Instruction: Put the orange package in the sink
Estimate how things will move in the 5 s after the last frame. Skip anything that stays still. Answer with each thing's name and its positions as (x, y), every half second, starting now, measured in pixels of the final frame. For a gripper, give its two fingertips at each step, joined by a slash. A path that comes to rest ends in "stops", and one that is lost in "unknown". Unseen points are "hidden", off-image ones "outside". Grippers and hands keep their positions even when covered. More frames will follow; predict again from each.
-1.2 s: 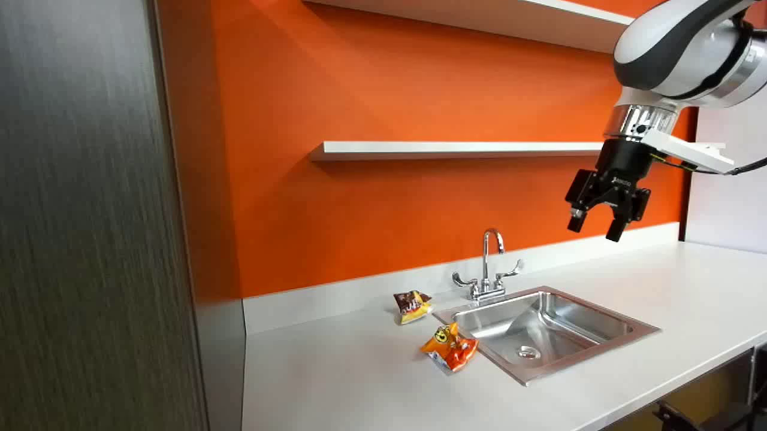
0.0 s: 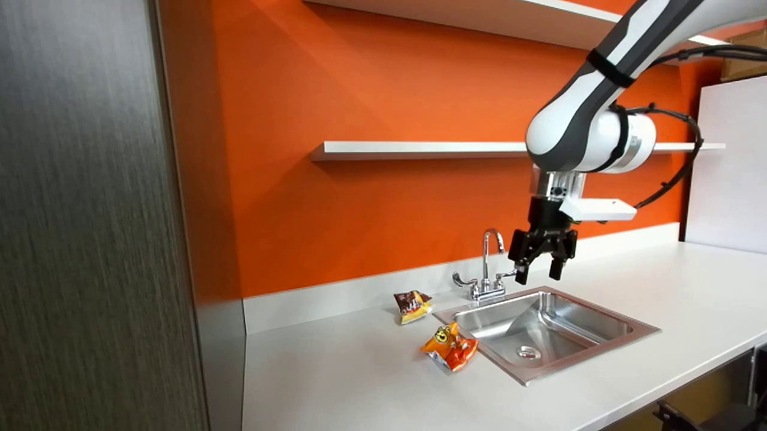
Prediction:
orange snack bag: (449, 347) (449, 347) (449, 347) (449, 347) (449, 347) (449, 346) (449, 345) (448, 343) (446, 331) (452, 310) (475, 295)
gripper: (552, 278)/(523, 283) (522, 302)/(495, 312) (496, 316)/(471, 326) (482, 326)/(457, 337) (474, 329)/(450, 341) (471, 335)/(449, 347) (461, 341)/(452, 346) (457, 340)/(454, 341) (456, 333)/(454, 335) (454, 305)/(451, 306) (483, 294)/(481, 295)

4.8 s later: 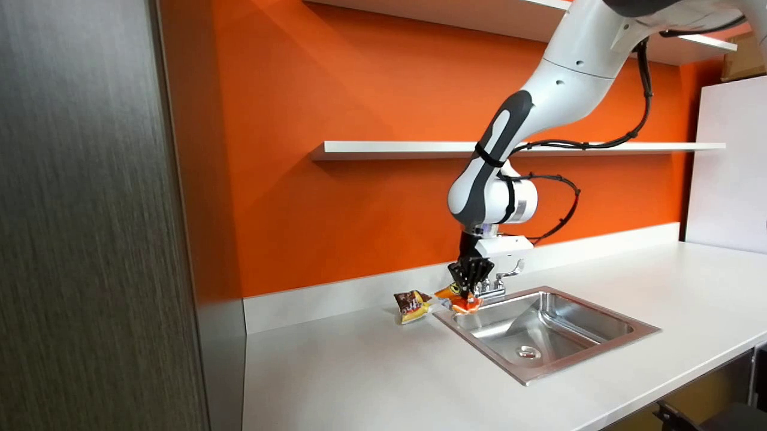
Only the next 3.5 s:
orange snack bag: (459, 297) (498, 293) (526, 312) (528, 336) (530, 356) stops
gripper: (467, 297)/(465, 298) (509, 291)/(506, 292) (533, 312)/(530, 312) (539, 345)/(536, 345) (542, 360)/(539, 360) (546, 360)/(531, 362) (538, 334)/(510, 337) (547, 317)/(520, 322)

